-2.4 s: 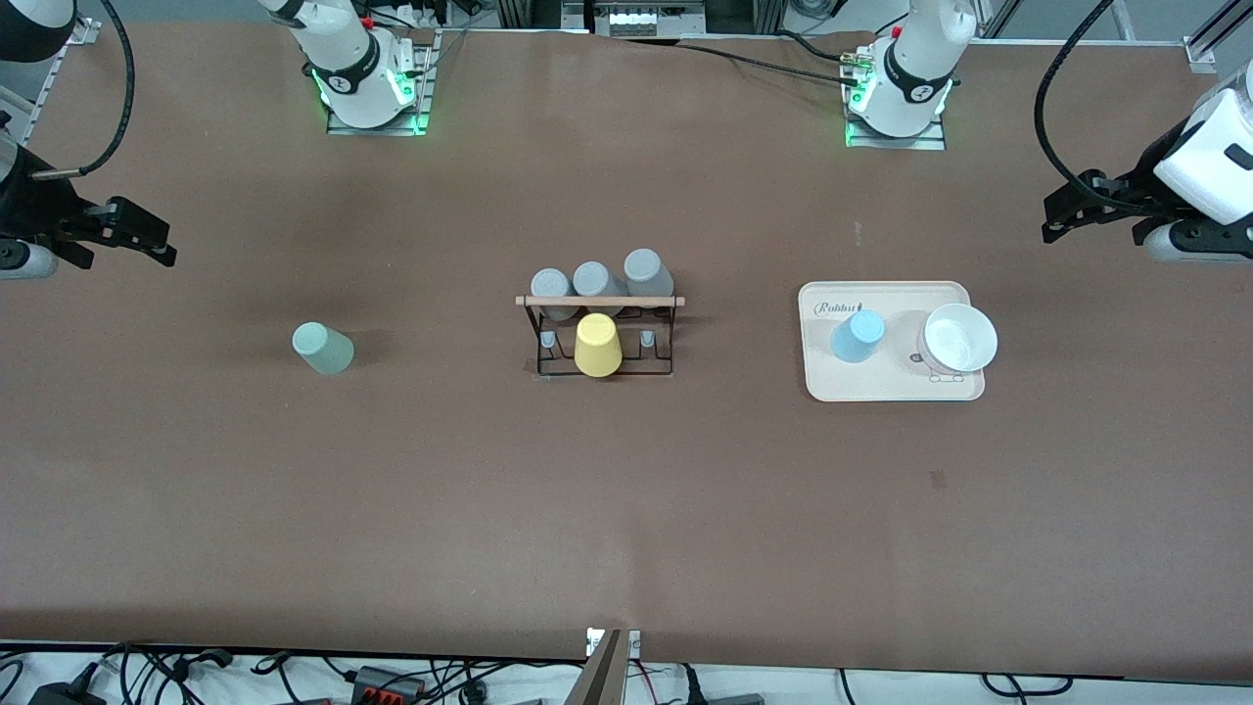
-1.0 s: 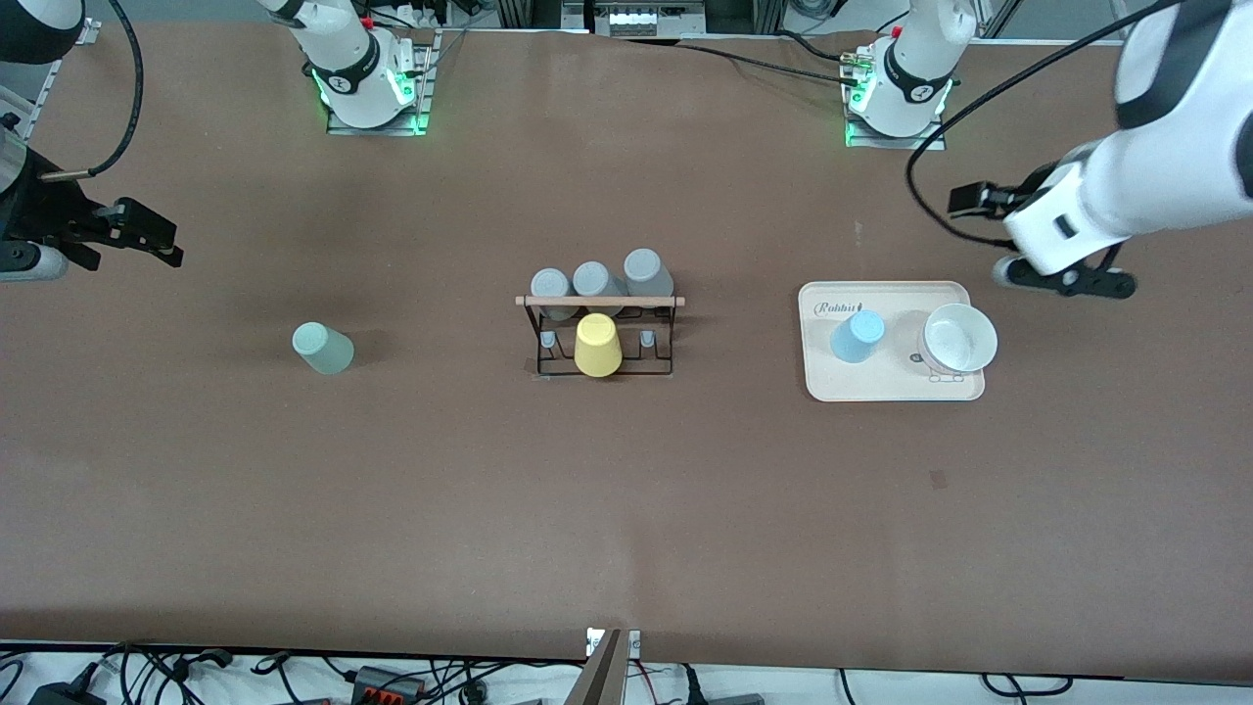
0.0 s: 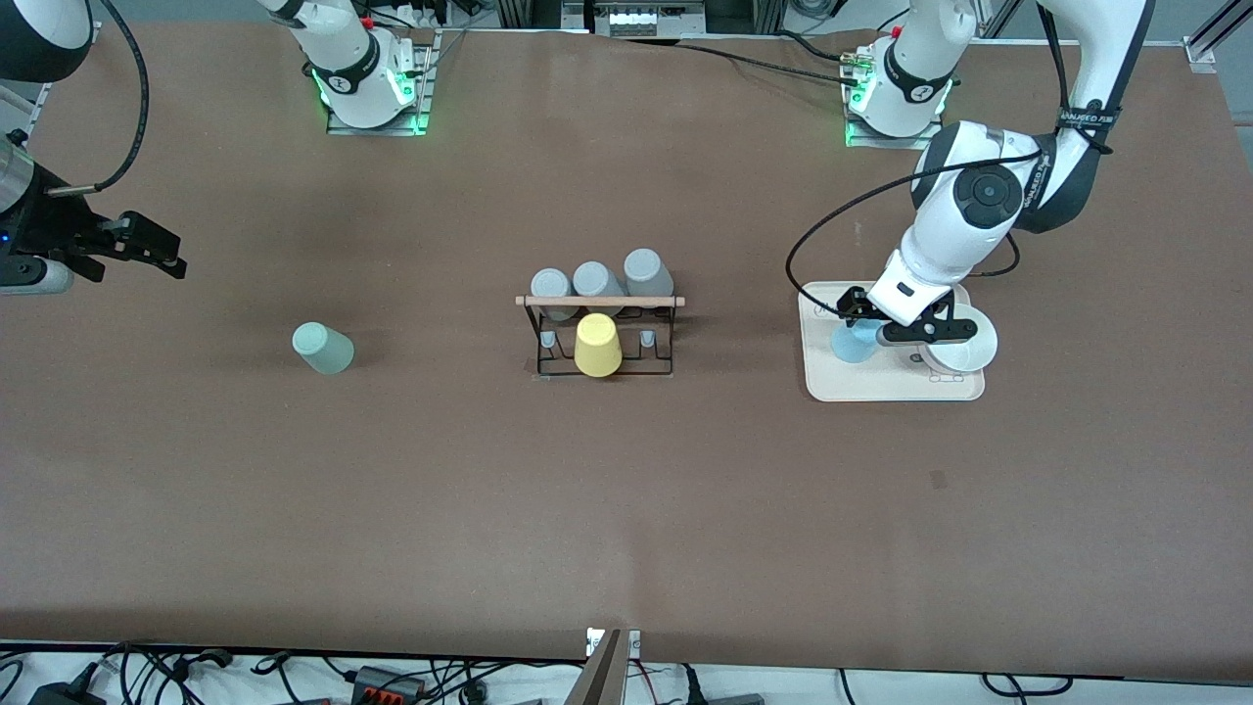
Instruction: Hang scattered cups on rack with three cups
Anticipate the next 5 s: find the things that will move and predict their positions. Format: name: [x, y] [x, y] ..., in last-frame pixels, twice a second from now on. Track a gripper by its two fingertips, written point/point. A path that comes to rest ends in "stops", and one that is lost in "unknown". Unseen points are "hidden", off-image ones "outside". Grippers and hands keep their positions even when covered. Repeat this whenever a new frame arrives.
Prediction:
light blue cup: [858, 335] [858, 335] [854, 339] [803, 343] [753, 348] [696, 353] [653, 352] stops
robot's left gripper: [850, 322]/[904, 319] [837, 330]/[888, 328] [838, 334]/[875, 332] [861, 336]/[900, 337] [800, 334]/[846, 340] [666, 339]/[711, 343] [631, 338]/[675, 341] stops
robot's right gripper: [104, 275]/[179, 272] [106, 275]/[180, 272] [109, 275]/[184, 272] [117, 277]/[190, 274] [176, 302]/[244, 296] [201, 313]/[268, 305] [216, 321]/[281, 312] [214, 325]/[279, 316] [217, 326]/[281, 318] stops

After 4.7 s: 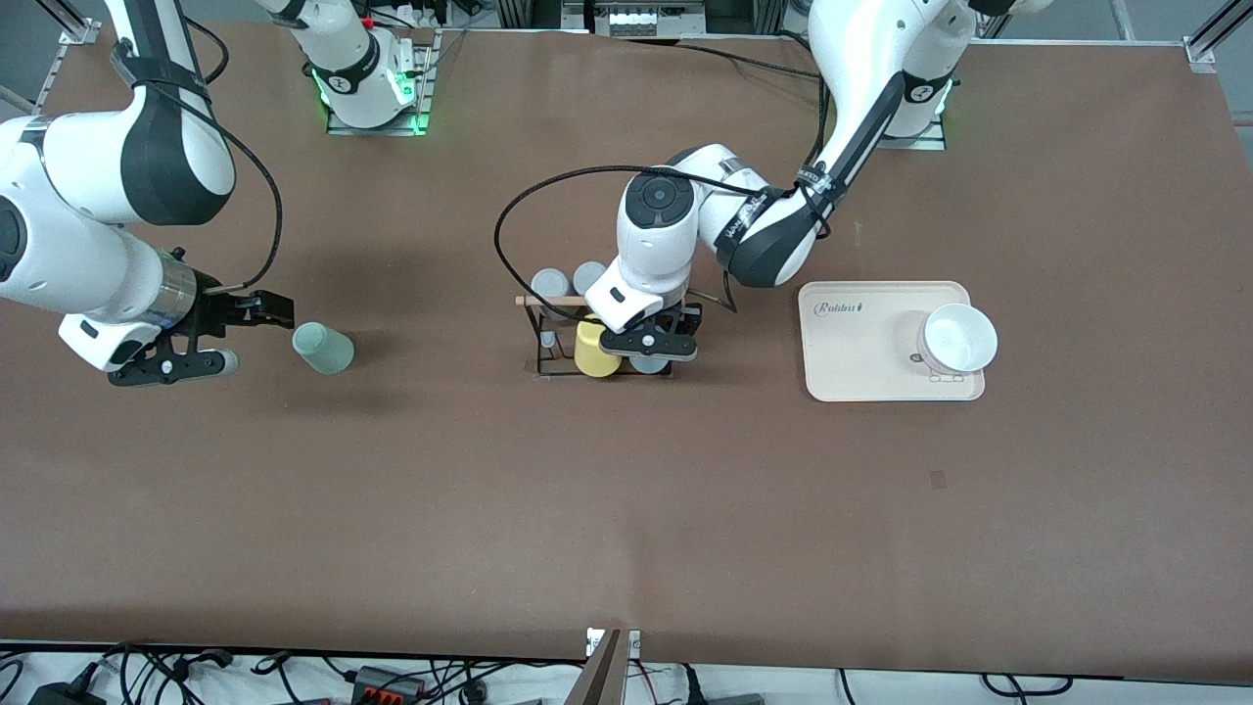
pale green cup: [323, 349] [323, 349] [323, 349] [323, 349] [323, 349] [323, 349] [323, 349] [321, 351] [312, 363] [340, 377] [434, 371]
robot's left gripper: [628, 335]/[667, 339] [628, 336]/[671, 340] [635, 335]/[694, 337] [790, 321]/[864, 322] [964, 295]/[1041, 299] [996, 251]/[1075, 256] [1004, 249]/[1084, 254] [1018, 241]/[1099, 245] stops
robot's right gripper: [224, 330]/[287, 322] [231, 328]/[293, 321] [253, 335]/[311, 331] [264, 341]/[319, 343] [275, 341]/[326, 347] [282, 342]/[332, 348] [287, 342]/[337, 348] [299, 346]/[334, 350] [281, 361]/[318, 364] [310, 375]/[355, 372] [403, 366]/[447, 363]

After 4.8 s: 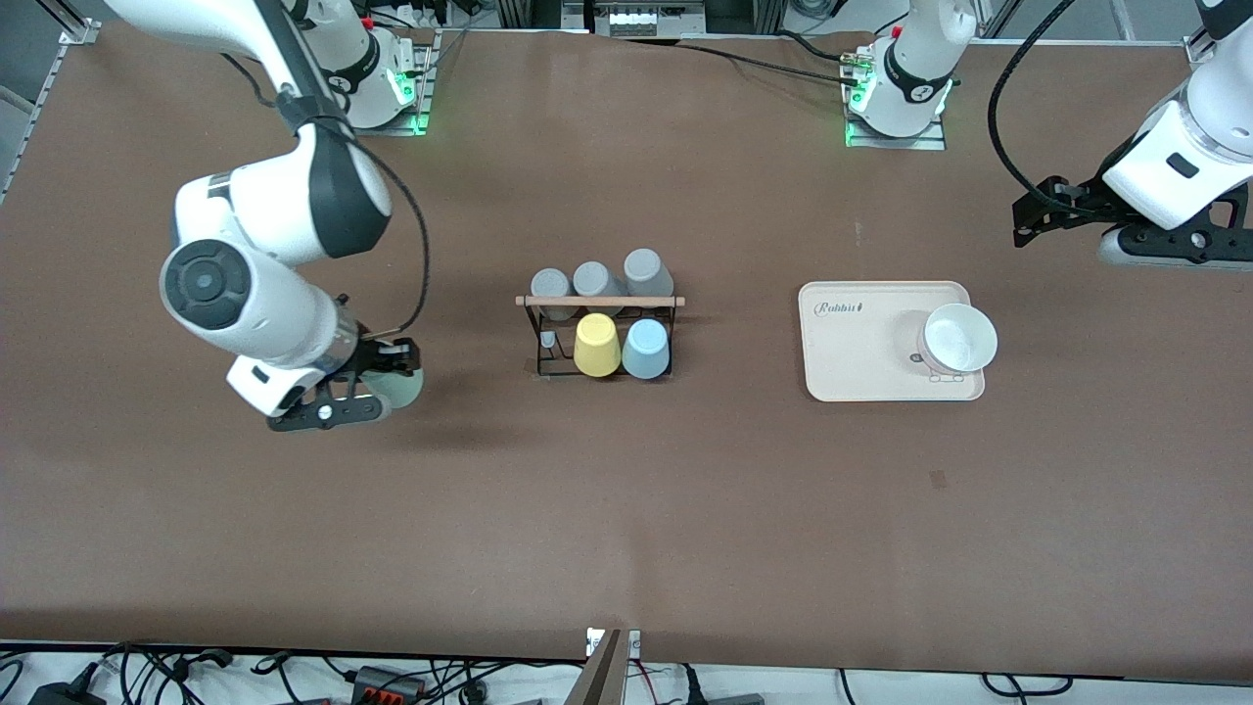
pale green cup: [390, 380] [493, 358] [533, 349] [546, 347] stops
robot's right gripper: [359, 375]/[404, 370] [462, 351]/[505, 349] [504, 336]/[546, 339] [517, 333]/[559, 336] [518, 336]/[559, 340] [521, 339]/[560, 344] [509, 349]/[567, 357] [423, 375]/[484, 388] [249, 368]/[316, 376] [67, 343]/[148, 343] [66, 324]/[147, 322]

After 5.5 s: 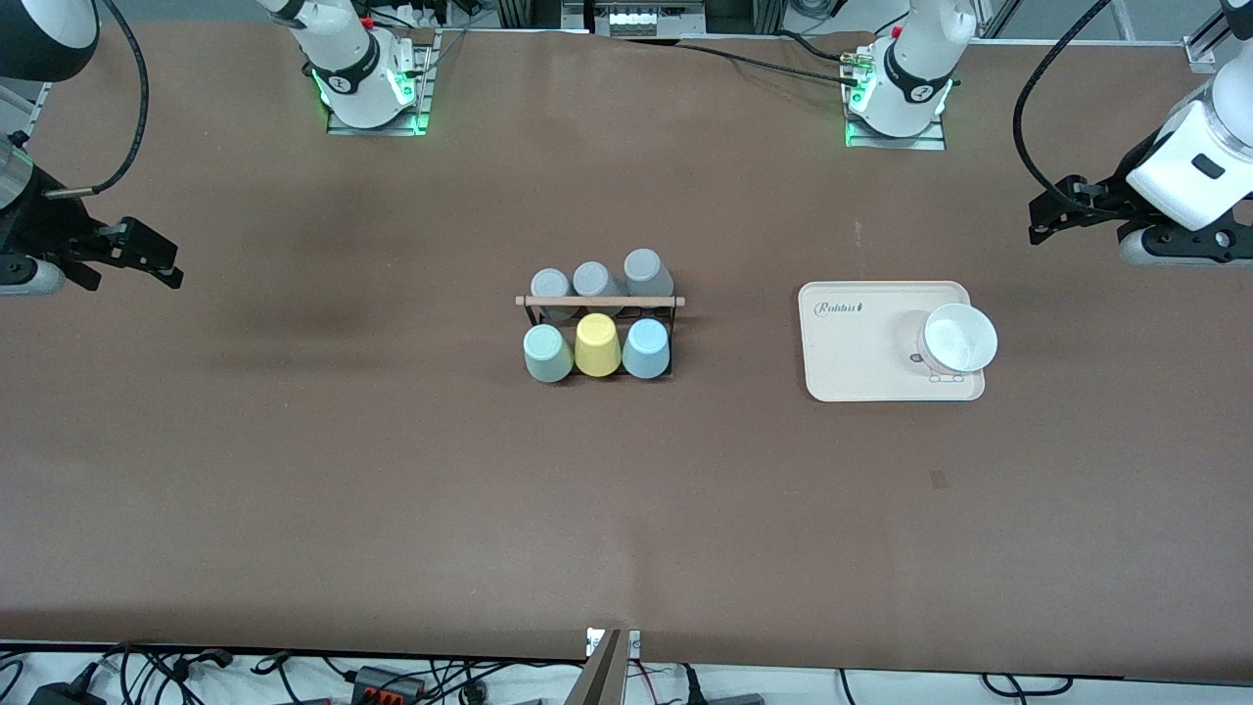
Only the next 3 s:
robot's right gripper: [100, 284]/[175, 282] [96, 260]/[172, 258] [96, 260]/[171, 258] [96, 262]/[172, 260] [99, 265]/[175, 263] [97, 264]/[173, 262] [92, 258]/[168, 256]

